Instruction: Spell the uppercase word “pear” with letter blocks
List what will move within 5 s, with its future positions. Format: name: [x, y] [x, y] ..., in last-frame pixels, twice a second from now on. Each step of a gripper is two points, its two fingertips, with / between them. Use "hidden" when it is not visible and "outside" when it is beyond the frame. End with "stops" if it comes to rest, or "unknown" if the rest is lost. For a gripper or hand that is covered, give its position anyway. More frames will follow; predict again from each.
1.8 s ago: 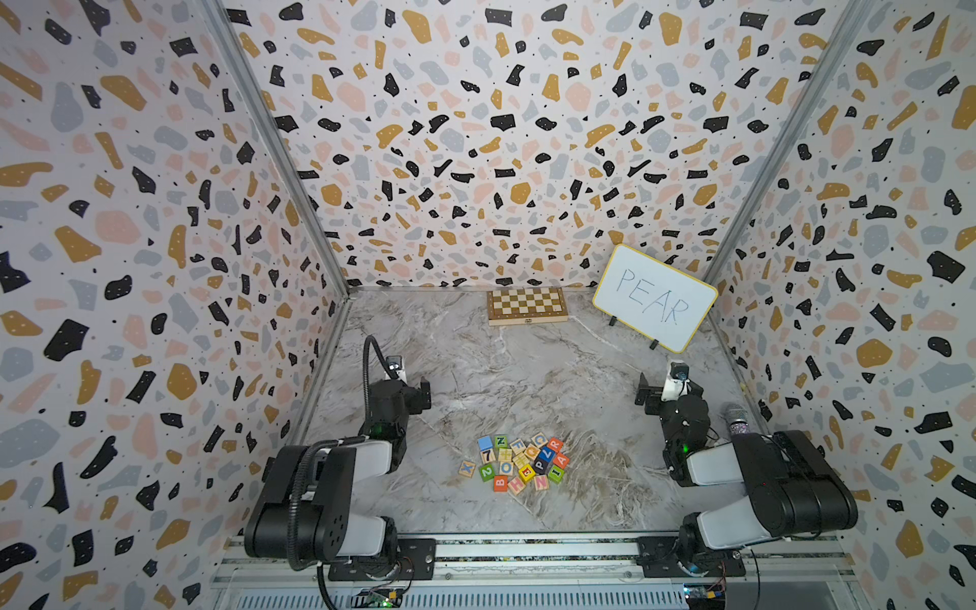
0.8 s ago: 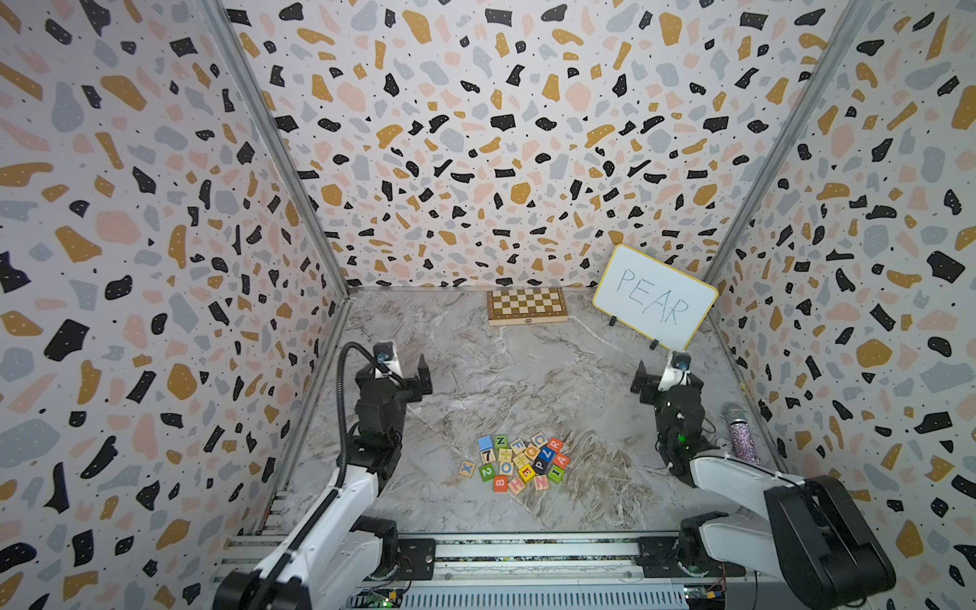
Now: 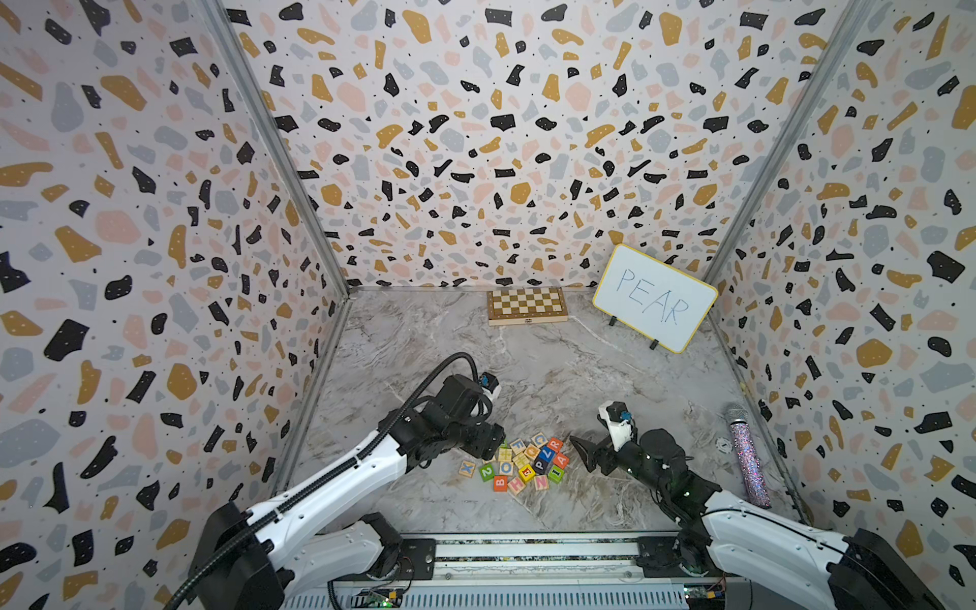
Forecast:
robot's left gripper: [477, 423]/[504, 438] [510, 444]/[527, 463] [531, 450]/[549, 465] [538, 459]/[553, 472] [541, 458]/[555, 469] [537, 462]/[548, 471] [537, 464]/[547, 472] [538, 464]/[547, 470] [540, 460]/[545, 464] [537, 460]/[548, 469] [538, 465]/[549, 475]
robot's right gripper: [571, 437]/[597, 417] [575, 438]/[597, 419] [570, 464]/[589, 444] [569, 469]/[587, 449] stops

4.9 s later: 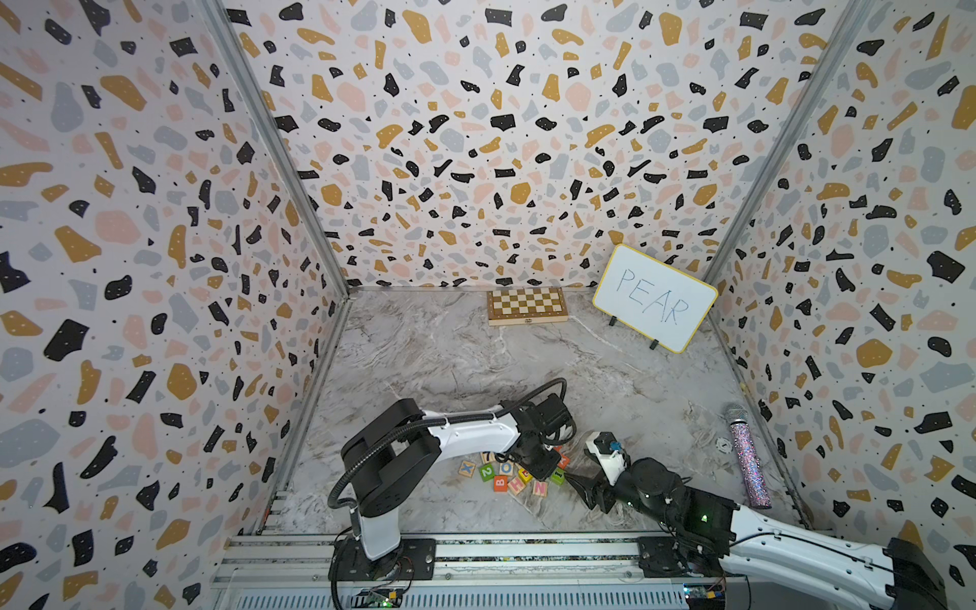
black letter P block: hidden hidden hidden hidden hidden [508, 374] [484, 375] stops
robot's left gripper: [538, 465]/[550, 475] [539, 466]/[548, 474] [539, 465]/[551, 477] [542, 469]/[545, 473] [542, 450]/[544, 455] [510, 375]/[511, 378] [486, 378]/[486, 380] [484, 381]/[484, 384] [484, 386]/[484, 388] [483, 376]/[484, 386] [475, 335]/[487, 358]
robot's right gripper: [565, 475]/[584, 453] [566, 474]/[585, 452] [566, 473]/[585, 451] [566, 472]/[586, 450] [565, 471]/[588, 447] [561, 405]/[585, 394] [533, 401]/[556, 385] [527, 417]/[549, 399] stops

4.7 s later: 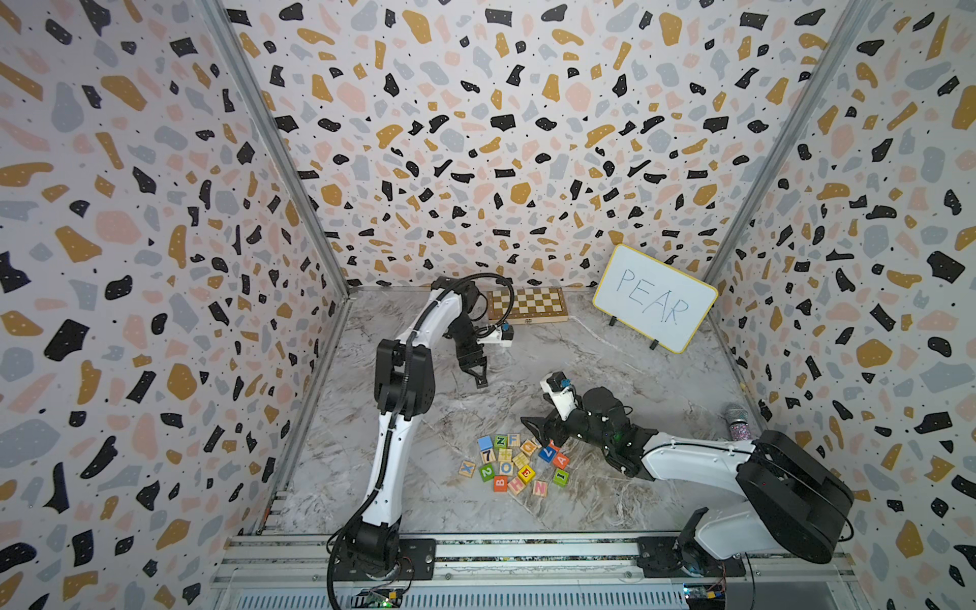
robot's left gripper: [484, 360]/[486, 379] [460, 324]/[488, 338] [470, 349]/[499, 353] [465, 369]/[498, 372] [468, 378]/[492, 379] [474, 377]/[492, 378] [478, 376]/[493, 378] [478, 378]/[492, 380] [479, 379]/[490, 380] [480, 373]/[490, 373] [478, 363]/[490, 364]
robot's right gripper: [522, 419]/[543, 397] [525, 406]/[549, 387] [530, 394]/[555, 379] stops

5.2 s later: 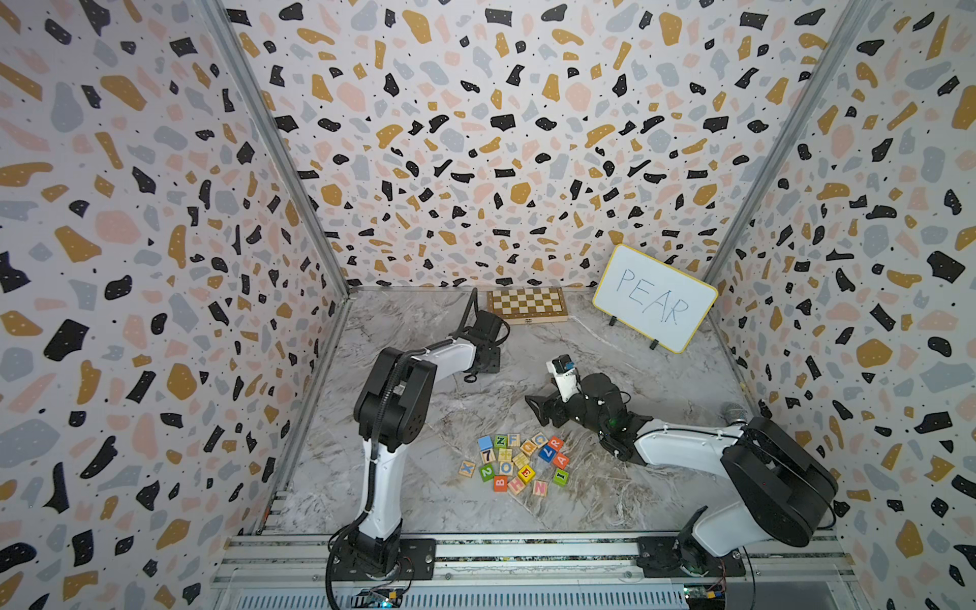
robot's left gripper: [475, 363]/[493, 364] [472, 354]/[491, 355] [468, 366]/[490, 371] [495, 423]/[515, 438] [517, 460]/[533, 478] [521, 472]/[533, 486] [523, 470]/[534, 483] [527, 476]/[537, 487] [522, 465]/[535, 477] [519, 471]/[530, 483] [524, 472]/[532, 480]
robot's right gripper: [526, 398]/[551, 381] [526, 398]/[551, 381] [529, 409]/[553, 387] [560, 465]/[582, 440] [561, 506]/[578, 478] stops

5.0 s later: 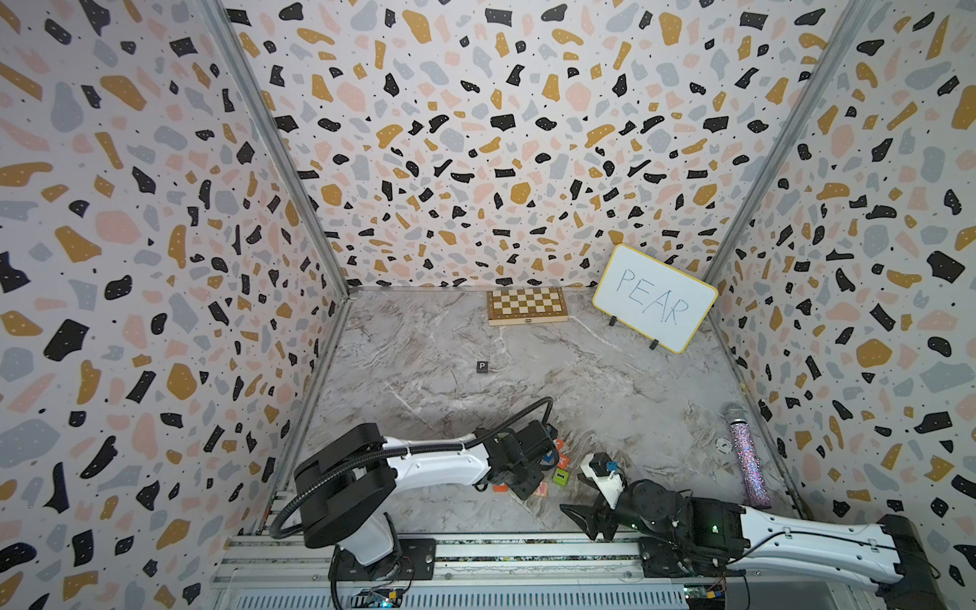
robot's left gripper: [524, 472]/[532, 480] [522, 471]/[534, 482] [525, 471]/[535, 481] [526, 472]/[537, 482] [528, 473]/[537, 481] [528, 473]/[536, 481] [527, 467]/[536, 475] [530, 439]/[538, 447] [515, 383]/[524, 389] [502, 370]/[512, 373] [507, 362]/[516, 364]
robot's right gripper: [561, 507]/[578, 478] [561, 507]/[578, 478] [561, 507]/[578, 478] [561, 507]/[578, 478] [561, 506]/[579, 477] [562, 506]/[579, 477] [564, 499]/[584, 471] [576, 446]/[603, 429] [564, 407]/[592, 396] [554, 383]/[581, 376] [555, 386]/[583, 376]

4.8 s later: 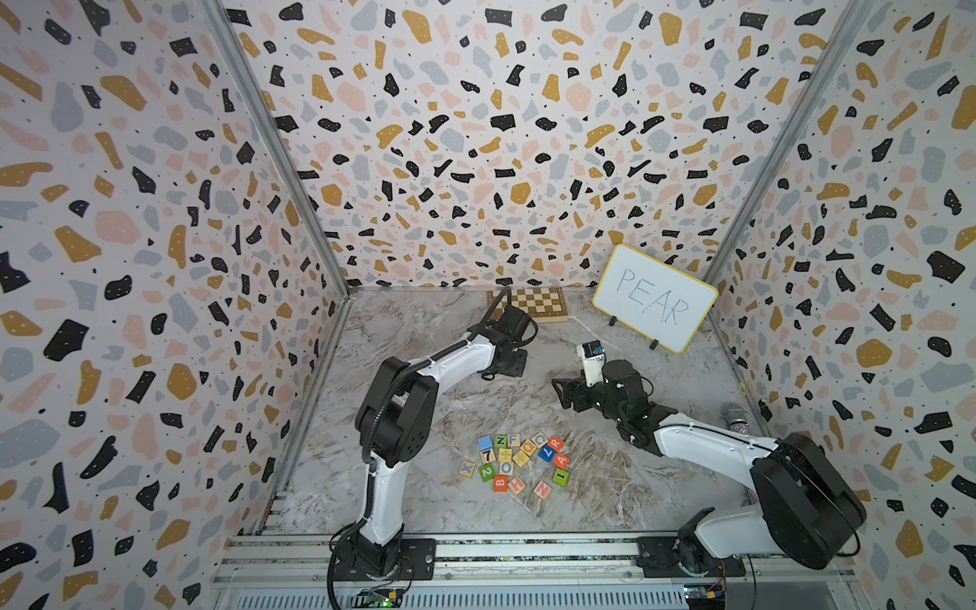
robot's left gripper: [505, 365]/[514, 367] [504, 367]/[513, 368] [498, 367]/[508, 367] [497, 371]/[506, 371] [497, 371]/[507, 371] [496, 370]/[509, 370] [496, 365]/[510, 365] [486, 353]/[502, 353] [469, 367]/[493, 370] [475, 403]/[495, 412] [484, 443]/[507, 464]
robot's right gripper: [553, 381]/[581, 372] [557, 389]/[585, 377] [555, 388]/[581, 375] [552, 390]/[578, 377] [550, 393]/[575, 379] [548, 394]/[574, 379] [547, 396]/[572, 380] [540, 392]/[564, 375] [529, 381]/[554, 368] [545, 413]/[570, 400] [556, 452]/[576, 439]

